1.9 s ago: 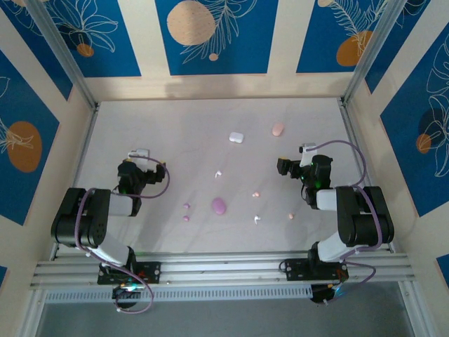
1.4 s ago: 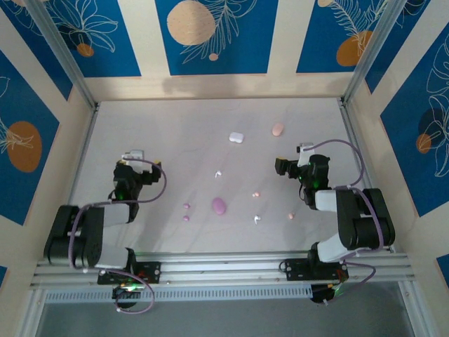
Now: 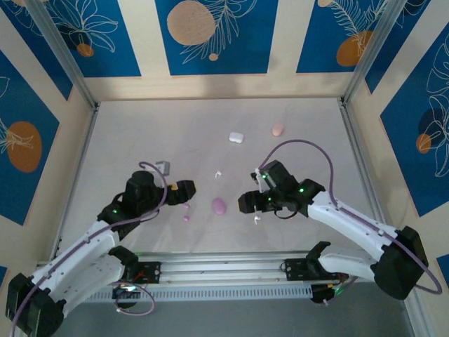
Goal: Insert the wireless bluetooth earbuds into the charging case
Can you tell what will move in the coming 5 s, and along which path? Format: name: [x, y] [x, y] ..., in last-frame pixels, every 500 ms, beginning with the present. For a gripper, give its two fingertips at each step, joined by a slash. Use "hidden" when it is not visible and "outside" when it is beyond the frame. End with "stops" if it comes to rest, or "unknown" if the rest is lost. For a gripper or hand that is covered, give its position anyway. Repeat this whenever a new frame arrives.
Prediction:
purple charging case: [219, 206] hidden [219, 206] [218, 203] [218, 197] [216, 191] [213, 183] [213, 180] [213, 178] [213, 176] [213, 165]
robot's left gripper: [176, 186]/[194, 184] [166, 188]/[187, 186] [155, 189]/[178, 187] [155, 190]/[178, 188] [158, 188]/[181, 186] [176, 181]/[194, 182] [192, 175]/[204, 175] [202, 174]/[212, 174] [209, 176]/[215, 175] [210, 172]/[213, 171] [209, 163]/[210, 160]
robot's right gripper: [241, 205]/[257, 203] [223, 211]/[239, 206] [212, 209]/[228, 202] [215, 210]/[227, 204] [218, 208]/[226, 203] [210, 190]/[215, 182] [211, 189]/[213, 179] [209, 185]/[212, 175] [209, 185]/[212, 174] [212, 182]/[218, 167] [224, 179]/[230, 161]

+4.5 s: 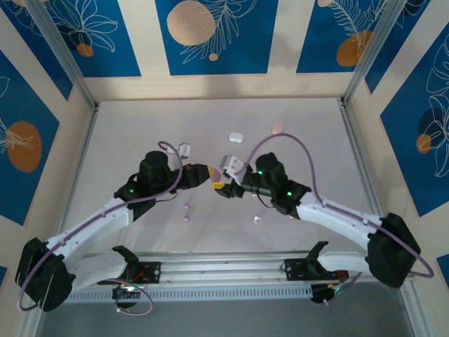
purple charging case: [213, 176] [213, 165] [213, 162] [215, 161] [217, 160] [219, 159] [219, 163] stops
robot's left gripper: [210, 172]/[213, 171] [209, 162]/[210, 160] [210, 159]/[211, 157] [210, 159]/[212, 157] [210, 159]/[212, 157] [205, 155]/[215, 163] [210, 160]/[217, 176] [214, 162]/[219, 174] [216, 164]/[220, 174] [217, 165]/[219, 173] [218, 168]/[220, 176]
robot's right gripper: [213, 182]/[220, 166] [224, 179]/[230, 161] [216, 169]/[221, 154] [215, 169]/[218, 154] [216, 167]/[218, 157] [222, 165]/[222, 157] [223, 169]/[222, 161] [222, 171]/[221, 163] [222, 172]/[221, 164] [223, 171]/[221, 162] [222, 164]/[222, 153]

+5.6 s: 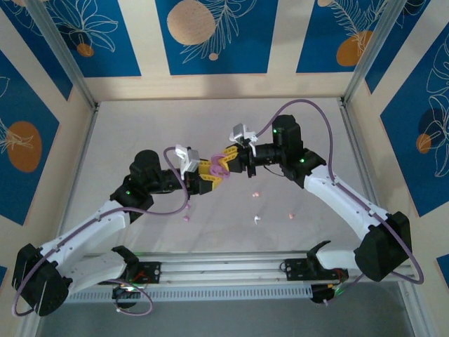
purple charging case: [220, 167] [218, 167] [218, 166] [217, 166] [217, 166] [217, 165] [216, 164] [209, 160] [188, 153] [174, 149] [170, 149]
robot's left gripper: [219, 170]/[221, 178] [218, 166]/[222, 180] [220, 166]/[224, 180] [221, 167]/[224, 179] [221, 166]/[225, 180] [222, 168]/[224, 178] [222, 168]/[224, 176] [215, 165]/[219, 172] [194, 156]/[200, 163] [180, 151]/[187, 158] [177, 151]/[184, 158]
robot's right gripper: [218, 162]/[218, 160] [217, 163]/[217, 160] [217, 160]/[217, 158] [217, 160]/[217, 157] [217, 160]/[217, 157] [216, 159]/[217, 157] [216, 160]/[217, 154] [227, 147]/[233, 135] [230, 161]/[236, 162] [188, 189]/[194, 187] [183, 201]/[188, 197]

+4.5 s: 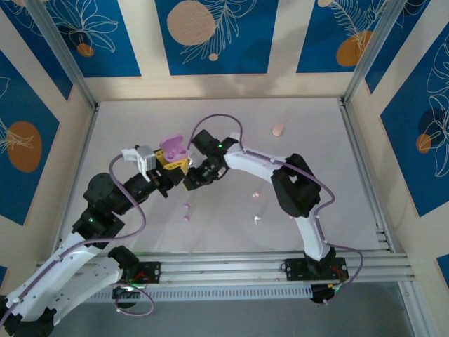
purple charging case: [174, 149] [170, 149] [170, 149] [172, 149] [175, 149] [181, 147] [187, 145] [188, 146] [189, 147] [191, 149] [195, 152]
purple earbud: [187, 206] [187, 206] hidden hidden hidden hidden [236, 212] [236, 210] [234, 196] [231, 183] [232, 172]
robot's left gripper: [180, 151]/[187, 158] [177, 151]/[184, 158] [177, 151]/[184, 158] [179, 151]/[185, 158] [181, 151]/[187, 158] [187, 151]/[193, 157] [193, 149]/[199, 156] [193, 150]/[199, 157] [193, 151]/[199, 157] [194, 153]/[200, 159] [198, 155]/[204, 161]
robot's right gripper: [188, 189]/[194, 187] [183, 202]/[188, 197] [180, 205]/[185, 200] [183, 209]/[187, 203] [187, 207]/[190, 203] [216, 205]/[220, 203] [233, 210]/[238, 209] [233, 210]/[239, 209] [234, 210]/[239, 209] [227, 191]/[230, 192] [232, 163]/[232, 165]

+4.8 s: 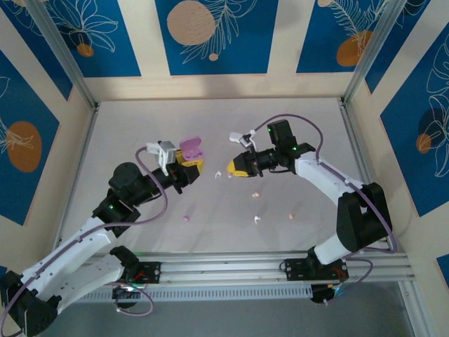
purple charging case: [192, 150] [200, 155] [205, 159] [207, 159] [209, 159] [213, 160] [218, 162] [220, 164] stops
purple earbud: [230, 175] [234, 167] [234, 166] [236, 167] [237, 166] [234, 167] [228, 168] [225, 168] [222, 167] [220, 167] hidden
robot's left gripper: [197, 154]/[202, 160] [203, 159]/[209, 166] [208, 162]/[213, 169] [209, 162]/[214, 169] [211, 160]/[216, 168] [214, 161]/[219, 168] [221, 164]/[226, 172] [224, 166]/[228, 174] stops
robot's right gripper: [228, 170]/[229, 171] [232, 161]/[232, 163] [233, 160]/[234, 162] [235, 160]/[235, 163] [236, 159]/[236, 162] [235, 158]/[236, 161] [227, 163]/[228, 165] [224, 162]/[225, 163] [220, 163]/[222, 164] stops

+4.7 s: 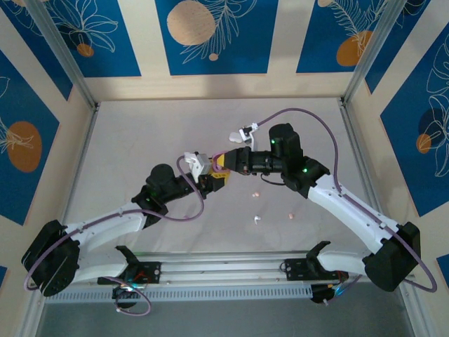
robot's right gripper: [218, 162]/[220, 162] [217, 161]/[220, 162] [218, 162]/[222, 162] [219, 161]/[224, 162] [220, 161]/[225, 161] [219, 164]/[223, 162] [222, 167]/[226, 164] [222, 167]/[227, 163] [224, 163]/[231, 160] [230, 160]/[235, 158] [230, 162]/[233, 161]

